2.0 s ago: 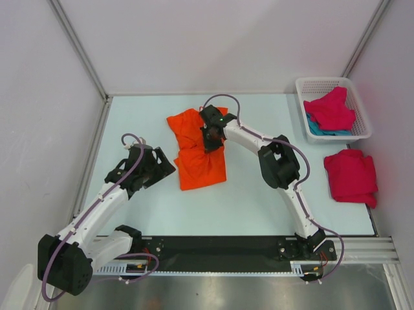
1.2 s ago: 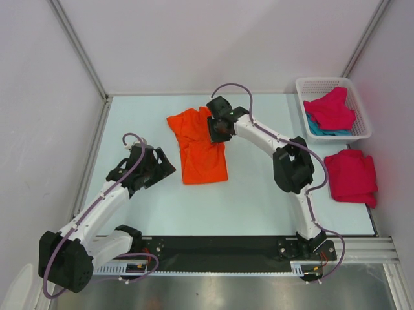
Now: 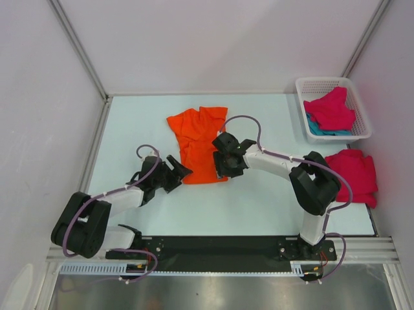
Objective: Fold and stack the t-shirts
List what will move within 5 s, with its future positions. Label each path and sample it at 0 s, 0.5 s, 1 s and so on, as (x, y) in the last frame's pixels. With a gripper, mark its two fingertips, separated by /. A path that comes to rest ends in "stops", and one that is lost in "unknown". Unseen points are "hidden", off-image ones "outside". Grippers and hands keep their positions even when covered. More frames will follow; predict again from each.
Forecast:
orange t-shirt: (201, 145) (201, 145) (202, 151) (202, 158) (201, 159) (202, 156) stops
robot's left gripper: (181, 182)/(191, 172) (186, 179)/(191, 174) (189, 182)/(189, 182) (181, 181)/(181, 181) (184, 144)/(184, 144) (174, 148)/(190, 138) (166, 170)/(182, 160) (163, 181)/(178, 171) (159, 172)/(175, 162) (167, 161)/(183, 153) (159, 159)/(176, 153)
robot's right gripper: (220, 178)/(231, 176) (219, 179)/(229, 177) (225, 183)/(225, 183) (222, 181)/(222, 181) (221, 150)/(221, 150) (224, 146)/(234, 144) (202, 144)/(212, 142) (208, 144)/(216, 143) (212, 124)/(224, 123) (241, 174)/(256, 176) (244, 189)/(259, 194)

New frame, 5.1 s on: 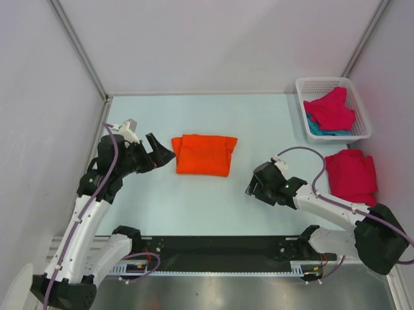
orange t-shirt: (204, 154) (204, 154) (204, 154) (204, 154) (204, 154) (201, 154) (231, 147) (299, 149) (334, 156) (320, 153) (289, 143)
robot's left gripper: (157, 160)/(174, 154) (154, 164)/(173, 157) (154, 162)/(173, 156) (153, 161)/(173, 156) (151, 162)/(172, 158) (149, 162)/(170, 158) (149, 163)/(170, 159) (157, 165)/(177, 161) (161, 166)/(179, 163) (161, 167)/(179, 163) (169, 171)/(185, 167)
robot's right gripper: (246, 191)/(260, 197) (234, 180)/(246, 186) (222, 187)/(233, 194) (212, 176)/(223, 183) (223, 165)/(234, 172) (208, 158)/(219, 165) (228, 158)/(228, 158) (334, 126)/(334, 126) (350, 153)/(350, 153) (354, 152)/(354, 152) (336, 166)/(336, 166)

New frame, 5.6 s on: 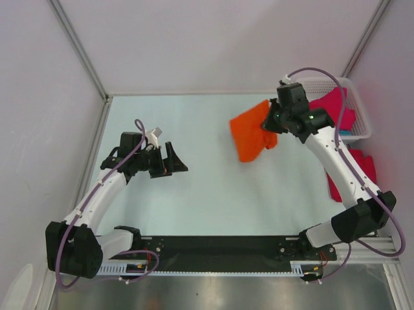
orange t-shirt: (252, 130) (239, 160) (240, 169) (237, 166) (237, 166) (237, 165) (243, 166) (257, 169) (257, 153) (250, 159) (245, 183)
robot's left gripper: (172, 173)/(187, 169) (172, 174)/(187, 169) (176, 175)/(190, 170) (212, 200)/(228, 200) (224, 189)/(244, 194) (232, 186)/(252, 194) (243, 185)/(243, 185) (234, 173)/(234, 173) (237, 151)/(237, 151) (233, 163)/(233, 163) (225, 183)/(225, 183)
robot's right gripper: (265, 126)/(265, 126) (250, 161)/(250, 161) (243, 155)/(243, 155) (237, 152)/(237, 152) (240, 158)/(240, 158) (241, 161)/(241, 161) (245, 162)/(245, 162) (263, 165)/(263, 165) (267, 148)/(267, 148) (262, 162)/(262, 162) (251, 188)/(251, 188)

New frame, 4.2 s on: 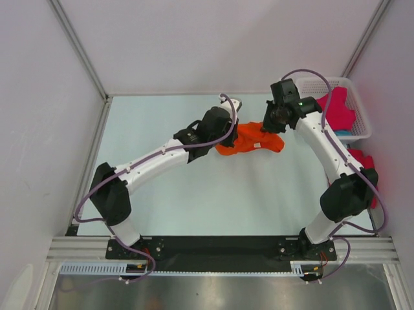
orange t-shirt: (250, 138) (250, 178) (240, 193) (235, 202) (235, 202) (234, 201) (234, 201) (236, 201) (241, 198) stops
robot's left gripper: (236, 136)/(236, 136) (227, 187)/(227, 187) (216, 182)/(228, 189) (206, 180)/(223, 188) (203, 181)/(221, 189) (198, 180)/(217, 189) (199, 198)/(218, 201) (215, 194)/(232, 195) (228, 195)/(244, 197) stops
robot's right gripper: (264, 131)/(264, 131) (256, 188)/(256, 188) (252, 198)/(257, 198) (251, 210)/(261, 212) (252, 219)/(268, 222) (246, 211)/(261, 214) (252, 209)/(269, 213) (260, 203)/(276, 208) (257, 199)/(272, 204) (242, 184)/(255, 190) (255, 193)/(269, 199)

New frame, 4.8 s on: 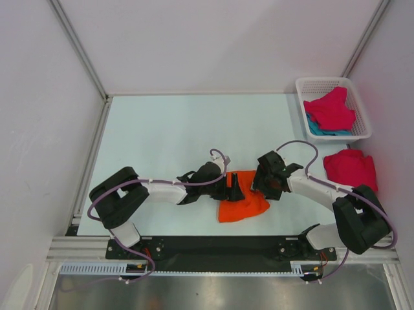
orange t-shirt: (243, 196) (244, 197) (244, 197) (244, 197) (244, 197) (247, 195) (270, 189) (293, 184) (309, 184) (332, 177) (343, 174)
robot's left gripper: (229, 196)/(244, 198) (229, 196)/(244, 198) (228, 196)/(244, 198) (228, 196)/(244, 198) (227, 196)/(242, 198) (233, 199)/(233, 199) (259, 191)/(260, 191) (291, 191)/(291, 191) (281, 198)/(290, 190) (264, 187)/(272, 178) (260, 188)/(268, 179)
robot's right gripper: (252, 191)/(266, 197) (258, 193)/(273, 199) (258, 185)/(272, 191) (253, 188)/(268, 193) (249, 191)/(264, 196) (254, 192)/(254, 192) (274, 173)/(274, 173) (298, 170)/(298, 170) (318, 173)/(318, 173) (347, 164)/(347, 164) (365, 166)/(365, 166)

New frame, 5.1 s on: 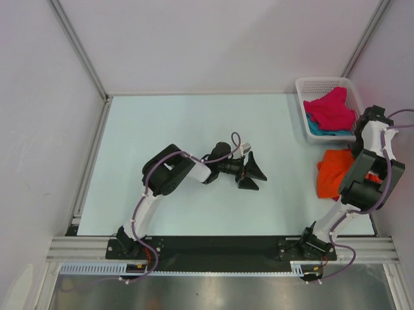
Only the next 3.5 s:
robot's left gripper: (259, 188)/(267, 179) (257, 187)/(264, 178) (256, 188)/(262, 179) (254, 188)/(259, 179) (251, 187)/(256, 177) (249, 187)/(254, 178) (234, 169)/(245, 165) (193, 143)/(210, 147)
robot's right gripper: (364, 169)/(364, 169) (358, 169)/(372, 177) (340, 159)/(355, 167) (344, 180)/(356, 189) (353, 185)/(365, 194) (350, 150)/(363, 158) (279, 148)/(292, 152) (238, 171)/(252, 171)

